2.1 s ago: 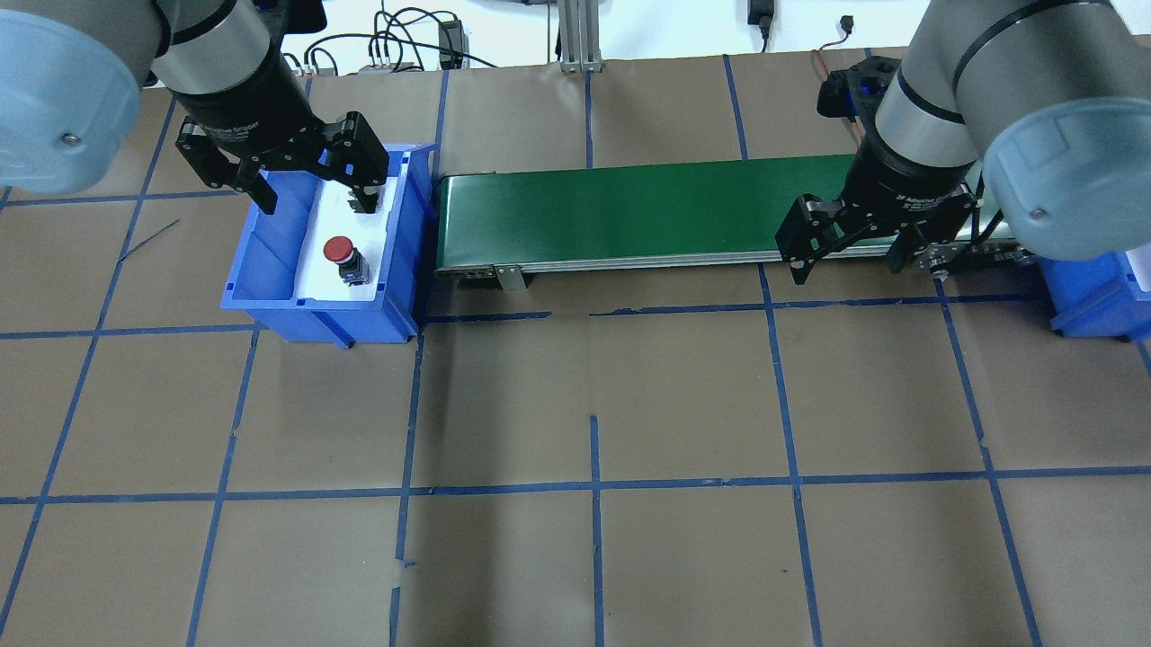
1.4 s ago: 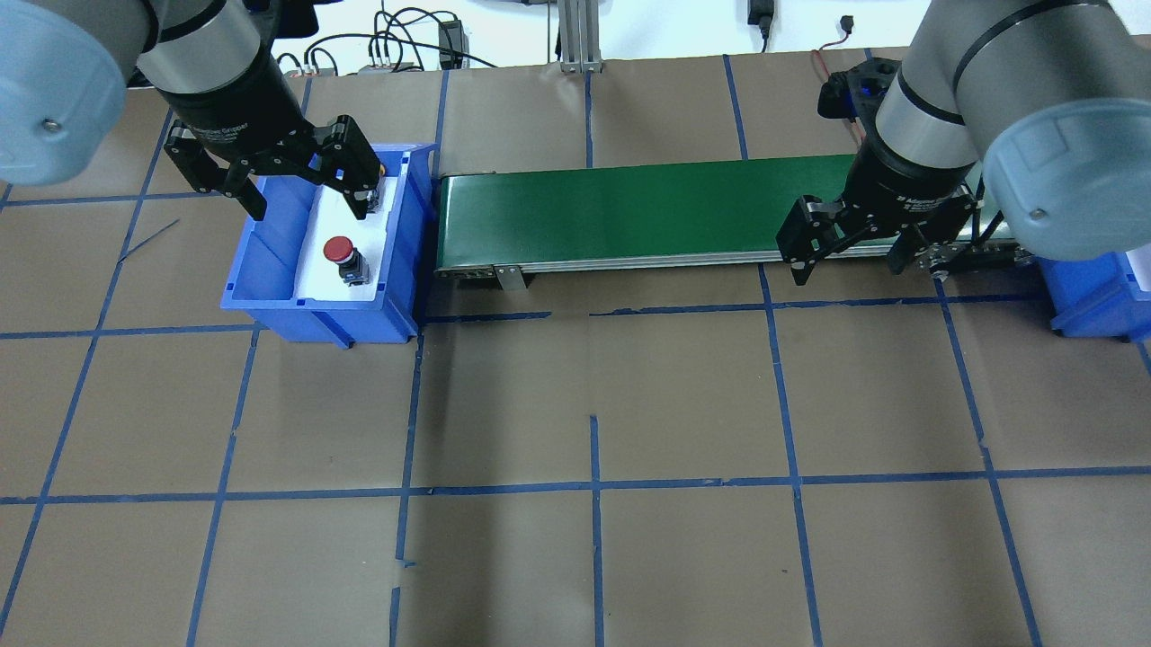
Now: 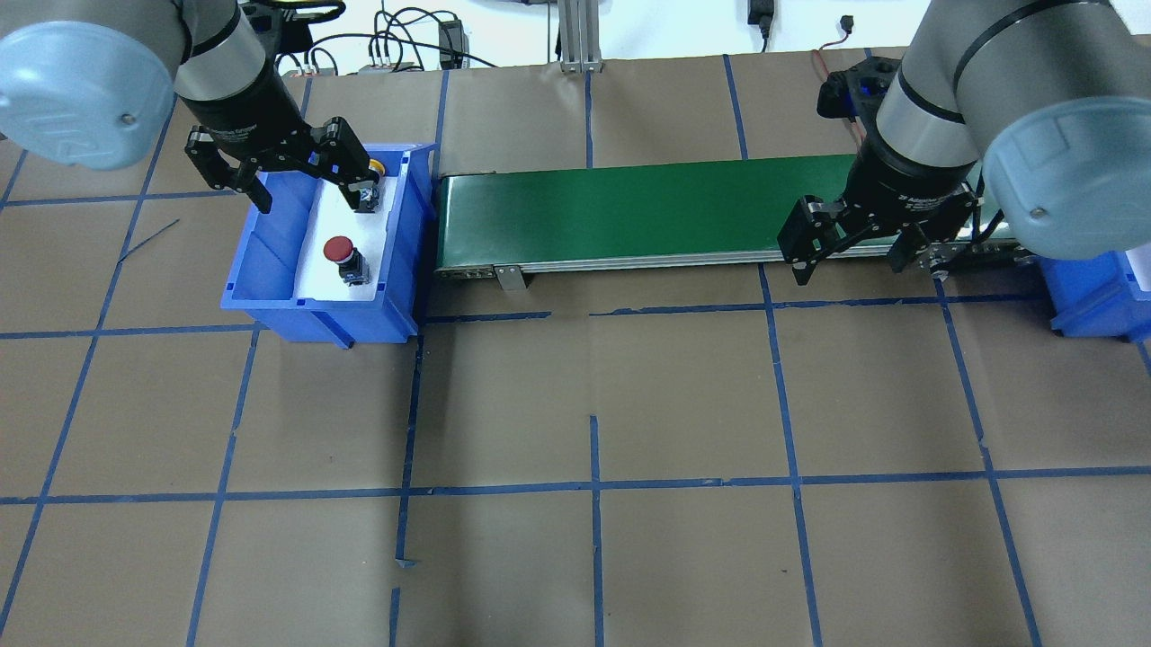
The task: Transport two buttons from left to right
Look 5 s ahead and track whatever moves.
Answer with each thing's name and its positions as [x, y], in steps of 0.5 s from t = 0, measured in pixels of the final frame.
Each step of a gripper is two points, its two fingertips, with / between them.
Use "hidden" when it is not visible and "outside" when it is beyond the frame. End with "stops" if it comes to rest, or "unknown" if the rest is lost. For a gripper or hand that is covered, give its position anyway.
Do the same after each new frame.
red push button: [345, 259] [345, 259] [345, 259] [345, 259] [343, 256] [341, 253] [332, 244] [317, 230] [340, 218] [389, 207] [439, 196]
robot's left gripper: [272, 208]/[353, 203] [275, 227]/[347, 222] [295, 246]/[361, 239] [307, 254]/[370, 247] [313, 262]/[371, 255] [330, 261]/[357, 258] [325, 247]/[350, 243] [308, 236]/[335, 233] [317, 221]/[346, 217] [364, 218]/[394, 215] [421, 202]/[449, 199]

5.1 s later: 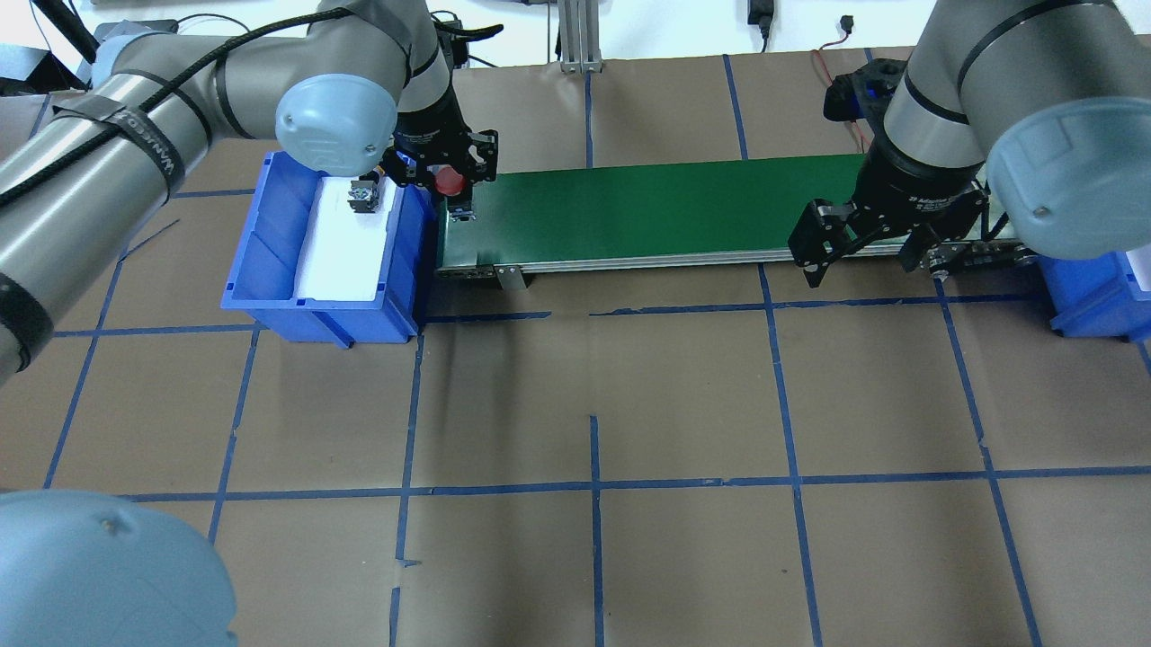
red push button: [453, 192] [472, 185] [481, 189] [490, 192] [498, 190] [510, 190] [520, 190] [530, 189] [540, 189] [549, 189] [558, 189]
robot's left gripper: [439, 198]/[467, 196] [464, 189]/[490, 187] [467, 190]/[492, 189] [456, 200]/[502, 197] [440, 187]/[507, 182] [414, 186]/[488, 182] [342, 209]/[423, 205] [322, 171]/[397, 173] [320, 154]/[389, 159] [299, 166]/[364, 168] [317, 183]/[378, 182]

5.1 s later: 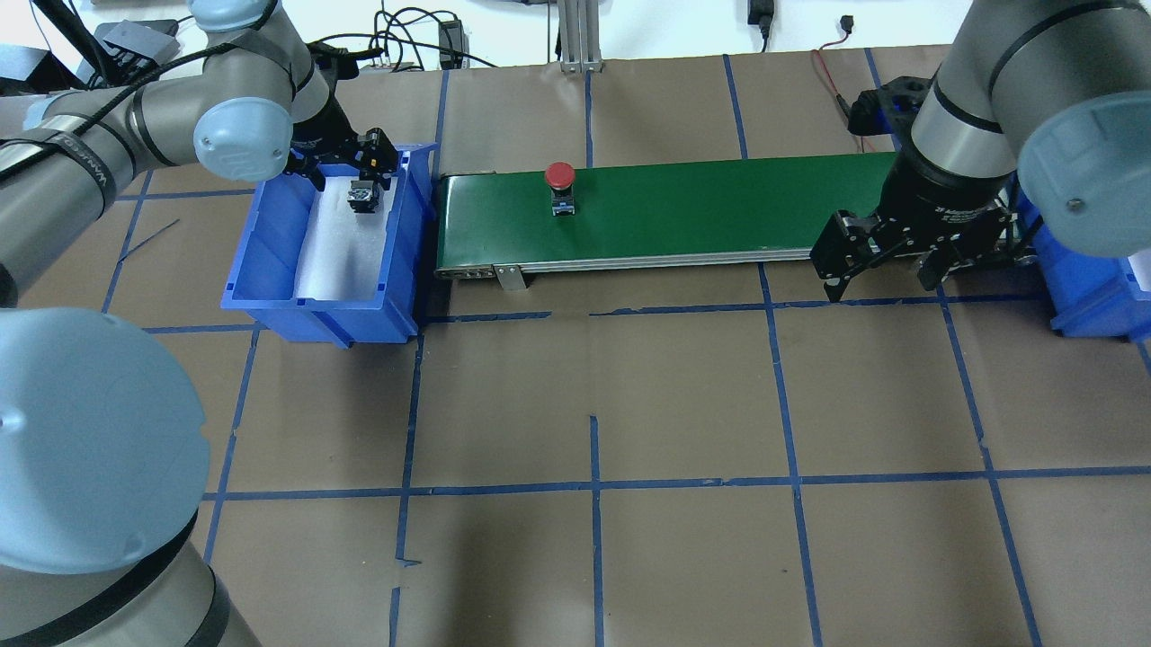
red push button: [561, 189] [571, 189] [580, 188] [590, 187] [600, 187] [610, 187] [620, 187] [630, 185] [640, 185] [649, 185] [660, 183]
yellow push button: [367, 187] [367, 187] [367, 187] [367, 187] [366, 187] [361, 187] [352, 188] [337, 190] [349, 193] [367, 196] [405, 192]
robot's left gripper: [323, 185]/[383, 184] [328, 188]/[387, 187] [328, 191]/[386, 189] [326, 195]/[384, 192] [330, 200]/[380, 197] [344, 204]/[369, 202] [336, 201]/[362, 200] [319, 207]/[347, 205] [303, 210]/[334, 208] [325, 221]/[358, 218] [388, 219]/[421, 215]
robot's right gripper: [832, 296]/[918, 285] [832, 288]/[917, 282] [811, 290]/[897, 283] [789, 300]/[878, 296] [789, 300]/[878, 296] [787, 301]/[876, 297] [787, 301]/[876, 297] [785, 277]/[874, 273] [770, 193]/[854, 191] [762, 170]/[843, 168] [760, 187]/[840, 184]

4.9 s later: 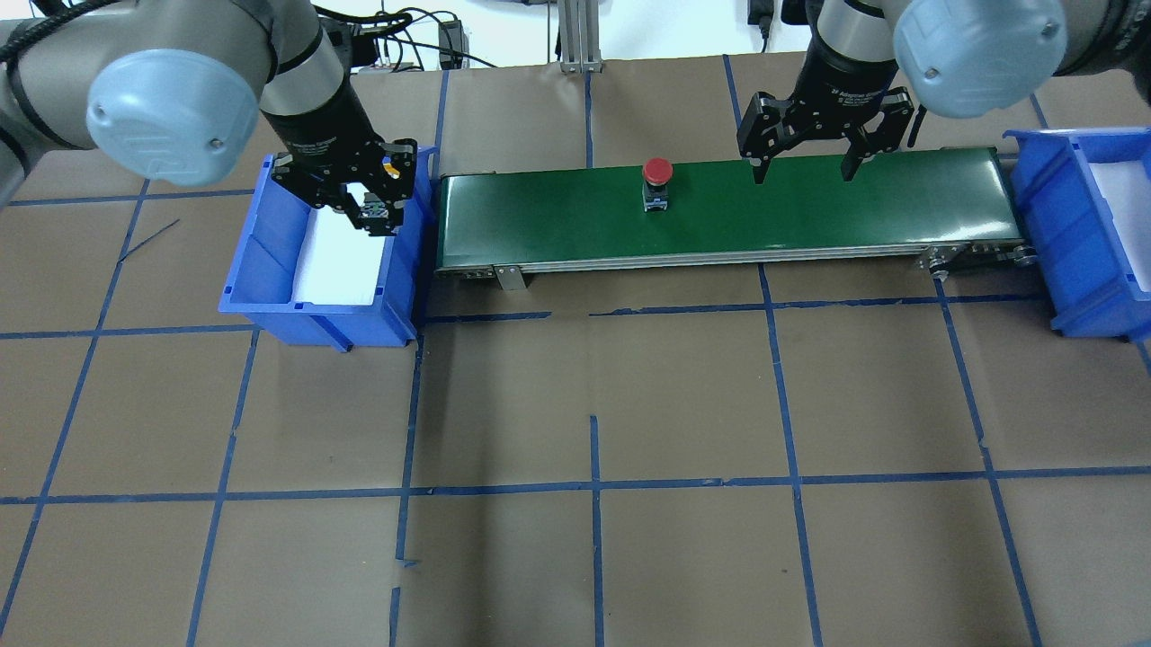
red push button: [656, 185] [665, 183] [676, 183] [686, 182] [695, 182] [705, 182] [714, 182] [723, 182] [736, 182] [831, 168] [960, 149]
yellow push button: [379, 198] [446, 184] [468, 180] [473, 190] [478, 200] [484, 209] [489, 217] [499, 216] [508, 216] [517, 215] [526, 214]
robot's left gripper: [367, 222]/[401, 218] [435, 202]/[466, 200] [456, 198]/[485, 196] [462, 209]/[491, 206] [465, 220]/[493, 216] [465, 227]/[492, 222] [456, 229]/[500, 222] [422, 211]/[491, 202] [319, 217]/[404, 211] [248, 236]/[347, 234] [225, 219]/[326, 220]
robot's right gripper: [760, 180]/[841, 178] [761, 180]/[840, 177] [755, 170]/[835, 169] [737, 173]/[811, 175] [720, 182]/[792, 185] [705, 187]/[775, 191] [702, 183]/[769, 186] [699, 178]/[765, 180] [714, 168]/[763, 169] [746, 164]/[775, 165] [887, 127]/[920, 125]

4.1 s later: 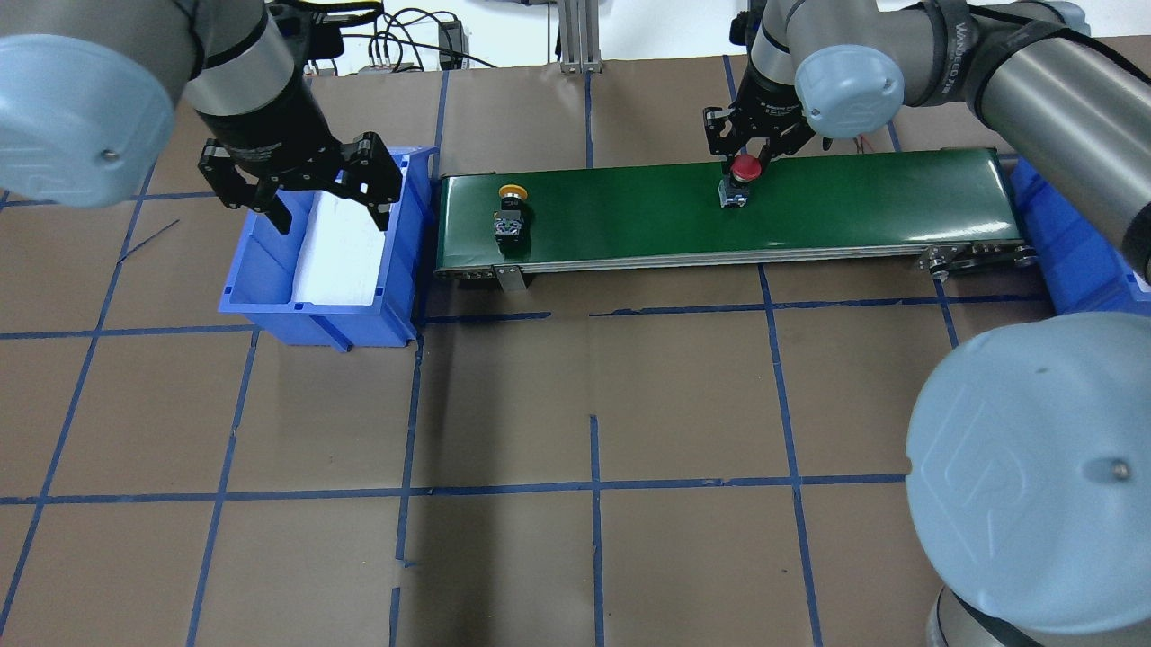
red push button: [739, 182] [868, 163] [997, 144] [1129, 171] hidden [1147, 240] [1144, 250] stops
yellow push button: [511, 216] [519, 215] [528, 214] [537, 214] [545, 212] [555, 212] [563, 212] [572, 211] [580, 210] [589, 210] [597, 208]
robot's left gripper: [293, 226]/[382, 223] [237, 236]/[337, 235] [226, 208]/[327, 209] [210, 237]/[308, 236] [213, 264]/[307, 260] [251, 258]/[343, 255] [266, 253]/[357, 249] [244, 252]/[337, 253] [256, 256]/[348, 256] stops
robot's right gripper: [722, 167]/[766, 168] [767, 155]/[797, 156] [958, 124]/[992, 120] outside outside outside outside [1147, 232]/outside outside [1091, 151]/outside [916, 145]/[1003, 131]

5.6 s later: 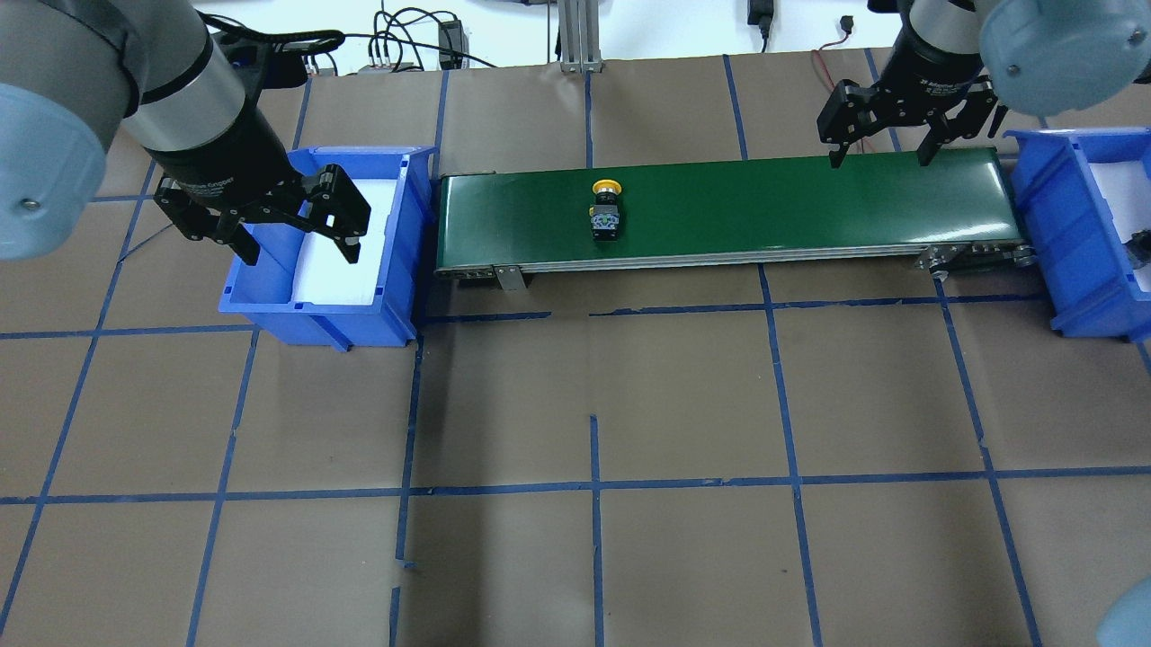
yellow push button: [606, 208] [614, 208] [623, 208] [631, 207] [639, 207] [648, 207] [657, 207] [666, 207] [674, 207] [681, 205] [689, 205]
robot's right gripper: [837, 163]/[917, 161] [815, 189]/[895, 190] [810, 196]/[890, 197] [801, 191]/[878, 194] [793, 186]/[870, 189] [743, 160]/[820, 164] [723, 161]/[798, 164] [681, 173]/[753, 178] [665, 179]/[734, 186] [661, 189]/[727, 196] [664, 206]/[723, 212]

